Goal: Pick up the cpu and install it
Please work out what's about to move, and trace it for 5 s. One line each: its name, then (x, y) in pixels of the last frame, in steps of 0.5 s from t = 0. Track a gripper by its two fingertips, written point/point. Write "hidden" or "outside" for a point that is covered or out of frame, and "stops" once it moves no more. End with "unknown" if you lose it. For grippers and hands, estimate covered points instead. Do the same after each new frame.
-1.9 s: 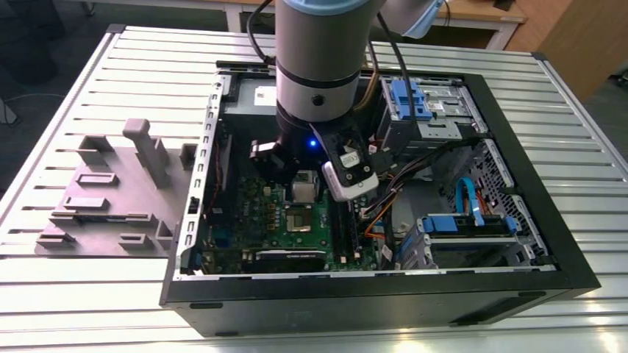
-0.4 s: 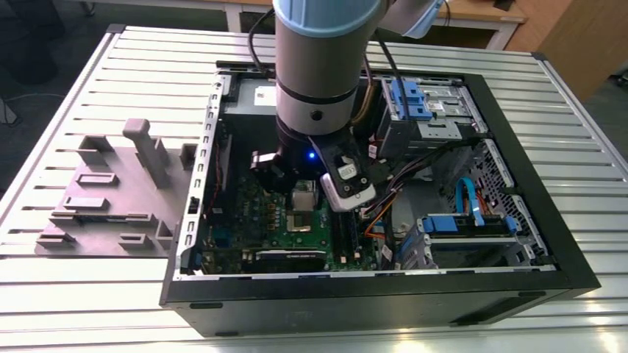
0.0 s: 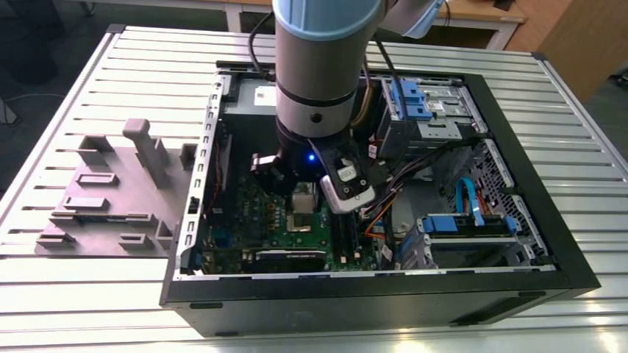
square silver CPU: (303, 203) (303, 205) (303, 206) (303, 206) (303, 208) (303, 210) (302, 212) (302, 214) stops
gripper: (320, 210)/(294, 210) (319, 213)/(294, 213) (319, 213)/(294, 213) (319, 213)/(294, 213) (319, 214)/(294, 214) (319, 217)/(294, 216) (319, 220)/(294, 220) (318, 221)/(294, 222) stops

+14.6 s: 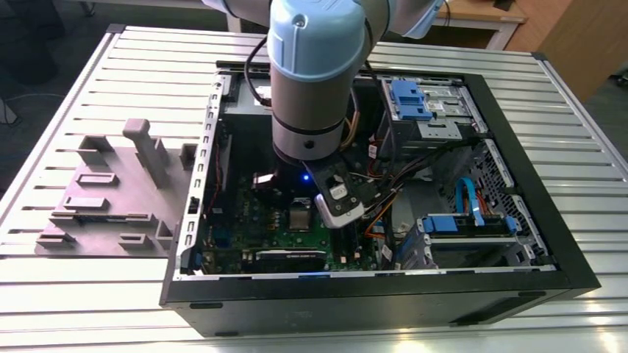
gripper: (316, 222)/(291, 222) (311, 222)/(297, 223) (305, 222)/(303, 222) stops

